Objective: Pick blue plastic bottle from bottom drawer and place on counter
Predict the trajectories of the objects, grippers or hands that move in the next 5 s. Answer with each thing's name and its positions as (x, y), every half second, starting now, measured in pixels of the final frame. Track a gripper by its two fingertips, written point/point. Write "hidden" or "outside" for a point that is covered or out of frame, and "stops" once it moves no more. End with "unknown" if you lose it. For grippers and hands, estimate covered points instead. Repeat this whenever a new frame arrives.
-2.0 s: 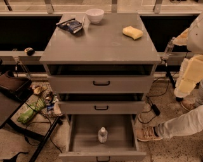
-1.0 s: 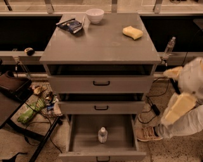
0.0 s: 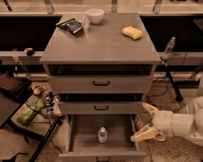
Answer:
clear plastic bottle with white cap: (103, 135) (103, 135) (103, 135) (103, 135) (103, 135) (103, 135) (103, 135) (103, 135) (102, 136) (105, 136) (108, 135)
robot gripper: (132, 139)/(143, 104) (124, 137)/(137, 107) (120, 137)/(133, 107) (113, 137)/(127, 110) (108, 140)/(120, 115) (101, 141)/(114, 118) (97, 141)/(110, 120) (95, 142)/(107, 124) (96, 138)/(104, 129) (99, 138)/(107, 129) (103, 137)/(111, 128)

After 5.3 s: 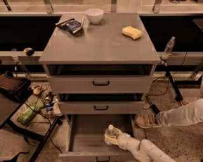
clear plastic bottle with white cap: (110, 135) (115, 138) (119, 129) (117, 101) (112, 74) (104, 46) (91, 32) (85, 33) (82, 33) stops
robot gripper: (105, 137)/(113, 128) (110, 141)/(119, 130) (114, 132)/(125, 120) (111, 103)/(123, 92) (103, 74)/(115, 64) (94, 45)/(104, 37) (82, 30)/(90, 24) (76, 30)/(84, 24) (73, 29)/(81, 24) (73, 29)/(80, 24) (72, 30)/(80, 25)

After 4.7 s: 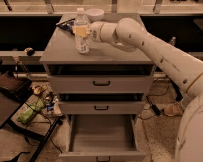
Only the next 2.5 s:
robot gripper: (73, 29)/(80, 24) (71, 31)/(81, 23) (66, 35)/(84, 20) (67, 33)/(85, 18) outside outside

